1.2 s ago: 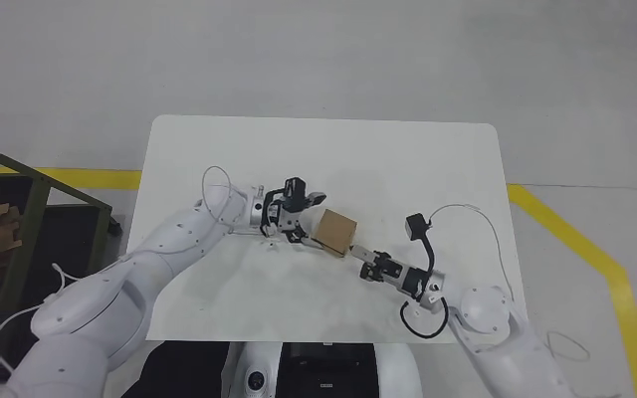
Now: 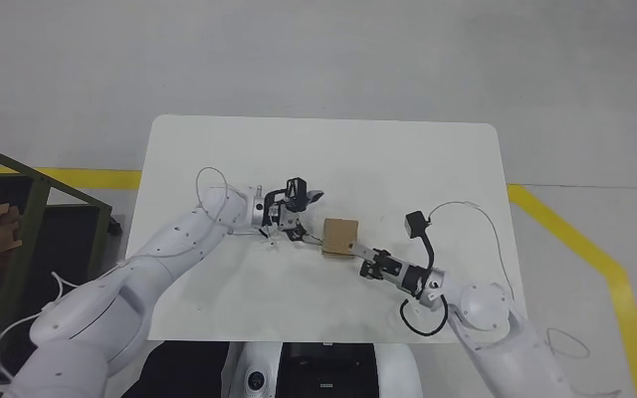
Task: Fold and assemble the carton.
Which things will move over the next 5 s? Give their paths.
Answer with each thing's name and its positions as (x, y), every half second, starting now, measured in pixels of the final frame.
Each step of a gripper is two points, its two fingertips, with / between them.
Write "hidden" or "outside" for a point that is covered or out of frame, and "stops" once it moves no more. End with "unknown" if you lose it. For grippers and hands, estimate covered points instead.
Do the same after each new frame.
brown cardboard carton: (339, 238) (344, 241) (344, 242) (344, 242) (344, 242) (344, 242) (345, 239) (348, 218) (350, 186) (374, 164) (410, 153)
robot's left gripper: (322, 193)/(322, 247) (320, 193)/(320, 248) (290, 168)/(297, 224) (282, 160)/(293, 217) stops
robot's right gripper: (352, 246)/(359, 259) (352, 249)/(362, 257) (341, 265)/(367, 249) (330, 265)/(378, 245) (318, 265)/(371, 245) (316, 259)/(369, 241) (325, 253)/(362, 241) (327, 238)/(365, 227) (335, 200)/(373, 182) (363, 201)/(393, 162) (426, 214)/(439, 152)

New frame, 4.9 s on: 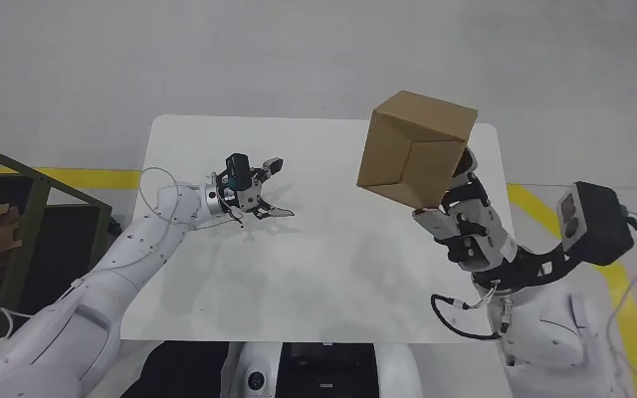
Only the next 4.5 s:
brown cardboard carton: (416, 150) (387, 166) (357, 189) (368, 207) (361, 220) (356, 226) stops
robot's right gripper: (418, 210)/(433, 150) (384, 211)/(408, 167) (347, 210)/(377, 193) (354, 222)/(389, 212) (344, 234)/(379, 223) (330, 235)/(381, 218) (393, 195)/(437, 177) (452, 164)/(506, 160) (463, 159)/(522, 158) (463, 159)/(522, 158)

